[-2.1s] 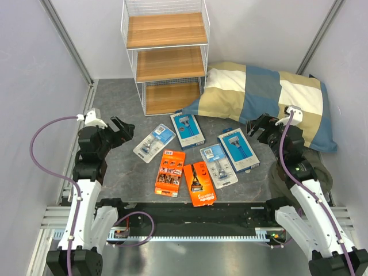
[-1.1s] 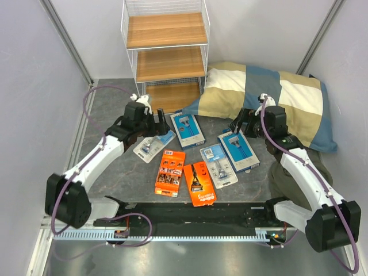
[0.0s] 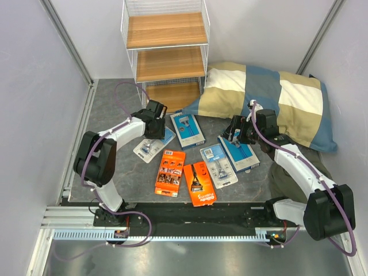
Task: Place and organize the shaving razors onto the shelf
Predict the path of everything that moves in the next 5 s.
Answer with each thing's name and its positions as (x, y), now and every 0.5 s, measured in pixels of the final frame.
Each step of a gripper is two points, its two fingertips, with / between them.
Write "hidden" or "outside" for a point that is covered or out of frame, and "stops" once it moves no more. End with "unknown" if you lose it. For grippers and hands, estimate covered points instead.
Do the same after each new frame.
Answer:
clear razor blister pack: (154, 144) (154, 144) (154, 145) (154, 145) (153, 142) (152, 137) (157, 130) (169, 132) (179, 137) (185, 135) (200, 122)
robot's left gripper: (152, 138)/(162, 138) (152, 137)/(161, 138) (147, 141)/(159, 141) (148, 142)/(157, 142) (154, 140)/(154, 140) (152, 137)/(152, 137) (154, 126)/(154, 126) (172, 131)/(172, 131) (179, 138)/(179, 138) (166, 126)/(184, 132) (164, 122)/(181, 125)
robot's right gripper: (222, 135)/(237, 137) (221, 136)/(236, 138) (221, 136)/(237, 138) (222, 136)/(237, 138) (222, 137)/(237, 139) (220, 136)/(235, 137) (199, 135)/(214, 132) (182, 129)/(193, 129) (180, 128)/(183, 129) (185, 126)/(187, 126) (208, 112)/(210, 112)

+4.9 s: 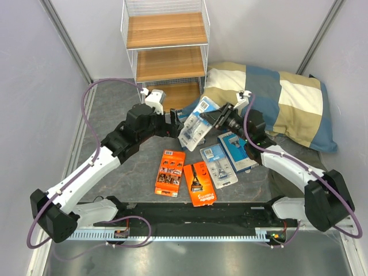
clear razor blister pack: (198, 124) (210, 111) (207, 111) (206, 111) (207, 115) (200, 101) (175, 62) (162, 32) (176, 11) (191, 11) (190, 10)
robot's left gripper: (164, 121)/(182, 124) (176, 126)/(184, 127) (187, 125)/(188, 128) (196, 126)/(196, 127) (197, 129)/(197, 129) (195, 119)/(195, 119) (174, 80)/(174, 80) (166, 51)/(166, 51) (181, 30)/(181, 30) (196, 27)/(196, 27) (197, 24)/(197, 24)
robot's right gripper: (201, 114)/(204, 115) (218, 102)/(219, 103) (214, 102)/(214, 103) (213, 102)/(212, 103) (213, 102)/(214, 104) (216, 106)/(221, 106) (217, 108)/(224, 108) (217, 111)/(224, 111) (217, 112)/(226, 112) (219, 114)/(228, 114) (220, 114)/(229, 114)

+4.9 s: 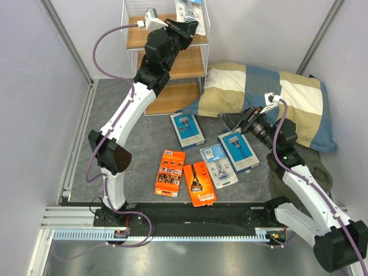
clear razor blister pack: (190, 8) (191, 17) (191, 22) (191, 22) (191, 24) (188, 26) (191, 29) stops
robot's left gripper: (196, 23)/(197, 23) (198, 30)/(198, 30) (194, 31)/(200, 25) (192, 37)/(205, 29) (193, 41)/(209, 35) (185, 42)/(201, 36) (193, 49)/(207, 44) (194, 51)/(207, 46) (193, 56)/(207, 50) (189, 71)/(203, 66) (177, 108)/(192, 105)
robot's right gripper: (219, 114)/(229, 114) (220, 115)/(229, 115) (220, 115)/(230, 115) (220, 115)/(230, 115) (220, 116)/(230, 116) (220, 116)/(230, 116) (220, 118)/(230, 118) (220, 119)/(230, 118) (221, 120)/(230, 120) (221, 120)/(230, 119) (219, 122)/(229, 122)

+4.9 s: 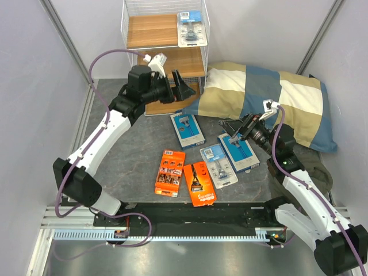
clear razor blister pack: (219, 166) (219, 166) (219, 166) (219, 166) (217, 165) (215, 164) (218, 157) (223, 139) (228, 122) stops
robot's left gripper: (180, 95)/(195, 93) (174, 143)/(189, 139) (174, 142)/(189, 139) (174, 143)/(189, 139) (174, 145)/(189, 142) (173, 147)/(188, 143) (172, 143)/(187, 140) (170, 135)/(185, 133) (185, 133)/(200, 136) (198, 137)/(213, 145) (206, 140)/(218, 147)
robot's right gripper: (220, 121)/(229, 121) (218, 130)/(230, 131) (215, 148)/(228, 149) (215, 160)/(224, 159) (214, 161)/(218, 161) (213, 160)/(216, 159) (215, 159)/(218, 158) (213, 135)/(216, 134) (230, 120)/(232, 121) (233, 119)/(234, 121) (230, 118)/(231, 120)

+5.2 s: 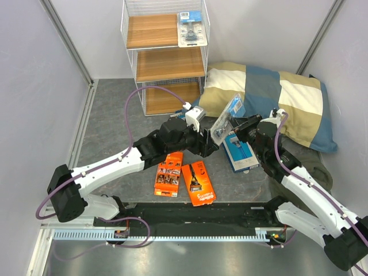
clear razor blister pack: (228, 120) (227, 121) (226, 121) (223, 119) (218, 117) (212, 106) (194, 76) (170, 32) (162, 12) (158, 3) (156, 4)
robot's left gripper: (207, 140)/(218, 147) (211, 135)/(220, 139) (218, 138)/(218, 138) (216, 137)/(216, 137) (213, 136)/(213, 136) (207, 127)/(207, 127) (190, 104)/(190, 104) (171, 64)/(171, 65) (163, 39)/(164, 39) (157, 22)/(157, 22) (157, 23)/(157, 23)
robot's right gripper: (229, 118)/(230, 120) (228, 118)/(229, 120) (228, 118)/(229, 120) (226, 110)/(232, 121) (224, 109)/(231, 119) (222, 111)/(229, 118) (217, 113)/(225, 119) (212, 116)/(221, 122) (212, 118)/(220, 124) stops

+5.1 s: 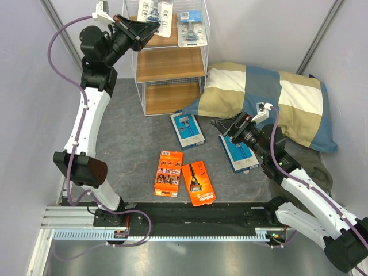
clear razor blister pack: (156, 5) (162, 15) (163, 23) (163, 27) (162, 26) (164, 27) (165, 30) (163, 30) stops
robot's left gripper: (159, 24)/(159, 24) (165, 31)/(165, 31) (168, 37)/(168, 37) (166, 39)/(169, 34) (163, 36)/(170, 27) (169, 44)/(176, 36) (169, 48)/(176, 39) (164, 47)/(170, 38) (164, 46)/(169, 37) (163, 48)/(168, 38) (161, 55)/(167, 45)
robot's right gripper: (212, 121)/(221, 125) (213, 121)/(222, 126) (213, 123)/(223, 127) (213, 124)/(224, 129) (214, 125)/(224, 129) (214, 125)/(224, 129) (214, 126)/(224, 130) stops

